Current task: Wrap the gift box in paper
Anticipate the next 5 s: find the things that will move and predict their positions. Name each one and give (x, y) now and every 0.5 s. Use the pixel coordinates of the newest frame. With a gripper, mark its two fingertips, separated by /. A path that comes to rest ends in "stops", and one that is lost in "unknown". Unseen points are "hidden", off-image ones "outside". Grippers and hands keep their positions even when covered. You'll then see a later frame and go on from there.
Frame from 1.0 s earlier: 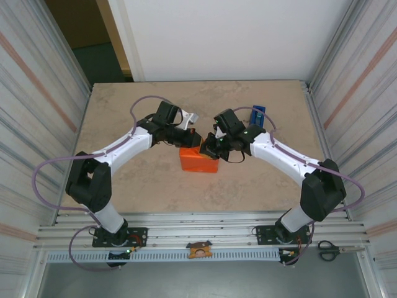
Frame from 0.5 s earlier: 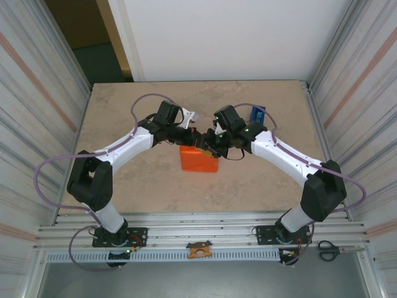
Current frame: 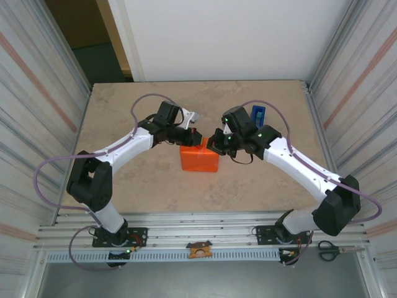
orange wrapped gift box: (199, 155) (199, 155) (199, 155) (199, 155) (199, 155) (199, 155) (199, 153) (198, 147) (198, 141) (198, 137) (198, 137)
robot's left gripper: (203, 143)/(203, 143) (203, 143)/(204, 143) (203, 143)/(204, 143) (203, 143)/(204, 143) (203, 143)/(204, 143) (202, 142)/(206, 142) (184, 138)/(192, 143) (174, 158)/(184, 166) (180, 129)/(186, 130) (172, 131)/(178, 130) (126, 134)/(141, 133)
robot's right gripper: (208, 147)/(208, 147) (202, 153)/(202, 153) (198, 152)/(199, 152) (200, 152)/(201, 152) (198, 151)/(198, 151) (200, 150)/(203, 151) (222, 158)/(235, 154) (210, 154)/(220, 148) (209, 131)/(217, 130) (221, 121)/(233, 122) (279, 139)/(297, 144)

